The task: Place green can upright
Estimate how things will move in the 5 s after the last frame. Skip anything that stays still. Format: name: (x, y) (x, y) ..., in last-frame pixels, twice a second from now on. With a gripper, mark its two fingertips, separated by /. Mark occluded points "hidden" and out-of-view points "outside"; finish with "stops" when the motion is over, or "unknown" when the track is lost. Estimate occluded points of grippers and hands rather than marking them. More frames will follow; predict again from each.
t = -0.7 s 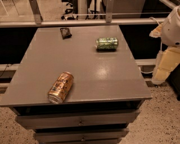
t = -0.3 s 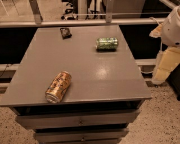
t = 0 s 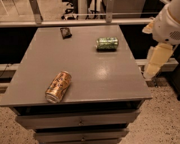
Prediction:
green can: (107, 44) (107, 44) (107, 44) (107, 44) (107, 44) (107, 44) (107, 44) (107, 43) (107, 41) (104, 37) (100, 34)
robot gripper: (147, 77)/(143, 31) (132, 66)/(129, 24) (119, 59)/(118, 22) (107, 53)/(109, 21) (100, 50)/(103, 22) (99, 51)/(103, 27) (99, 52)/(103, 31) (99, 52)/(102, 34) (99, 48)/(101, 36) (96, 43)/(97, 32) (92, 38)/(92, 28)

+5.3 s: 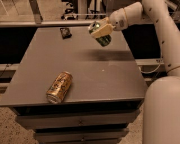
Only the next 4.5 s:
green can: (100, 34) (103, 36) (106, 39) (107, 41) (109, 44) (112, 48) (114, 49) (117, 50) stops
robot gripper: (92, 36)/(91, 27) (96, 36)/(95, 28) (99, 37)/(99, 29) (101, 40)/(101, 32) (104, 43)/(105, 35) (107, 47)/(108, 38) (111, 48)/(112, 40) (114, 50)/(115, 40) (120, 55)/(118, 39) (130, 60)/(129, 42)

